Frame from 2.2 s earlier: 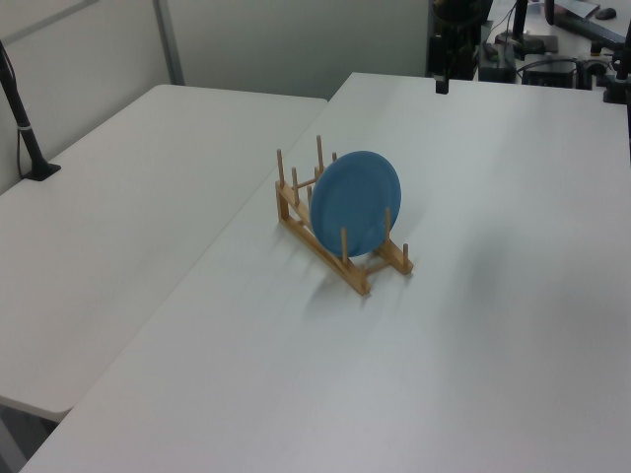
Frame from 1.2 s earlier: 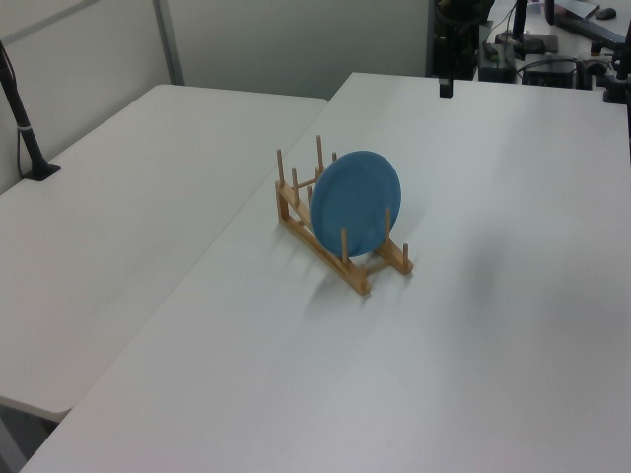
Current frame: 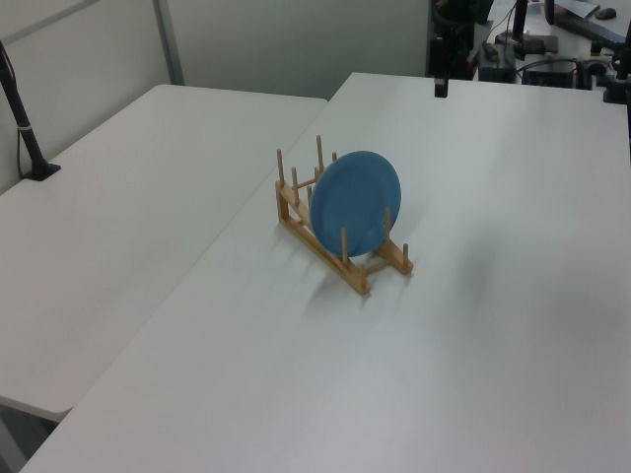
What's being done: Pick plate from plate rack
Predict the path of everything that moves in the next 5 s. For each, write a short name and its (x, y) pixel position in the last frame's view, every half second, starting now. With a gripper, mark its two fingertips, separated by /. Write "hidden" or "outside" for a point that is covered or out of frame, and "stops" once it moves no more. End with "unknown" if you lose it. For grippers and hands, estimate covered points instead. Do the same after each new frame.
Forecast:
blue plate: (355, 204) (355, 204) (355, 204) (355, 204) (355, 204) (353, 203) (344, 201) (339, 201) (339, 203) (337, 197) (333, 179)
gripper: (459, 80)/(442, 97) (414, 72)/(410, 95) (381, 98)/(388, 129) (359, 121)/(360, 153) (356, 129)/(357, 162) (353, 144)/(354, 156) (351, 146)/(351, 148) (351, 147)/(351, 148) (351, 151)/(352, 153) (350, 145)/(351, 147) (348, 124)/(348, 126)

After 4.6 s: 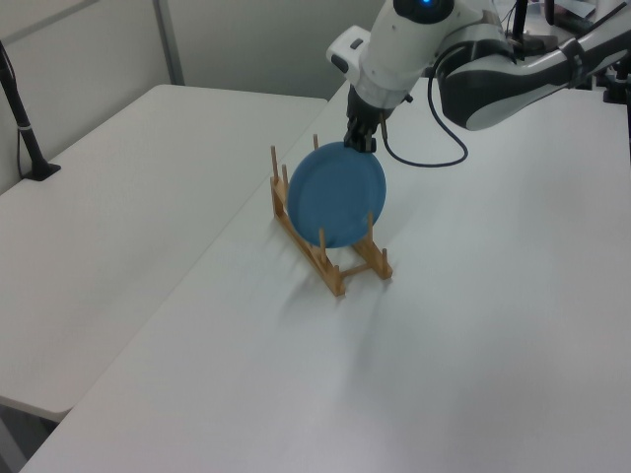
blue plate: (336, 194) (333, 175) (340, 160) (355, 148) (388, 143) (424, 150) (437, 182) (437, 199) (442, 169) (437, 190) (436, 197)
gripper: (350, 143)/(350, 144) (348, 121)/(348, 123) (352, 101)/(352, 102) (379, 99)/(379, 101) (404, 93)/(404, 94) (436, 100)/(436, 100) (446, 137)/(446, 138) (445, 165)/(445, 166) (451, 180)/(451, 180) (448, 171)/(445, 184) (441, 154)/(438, 168)

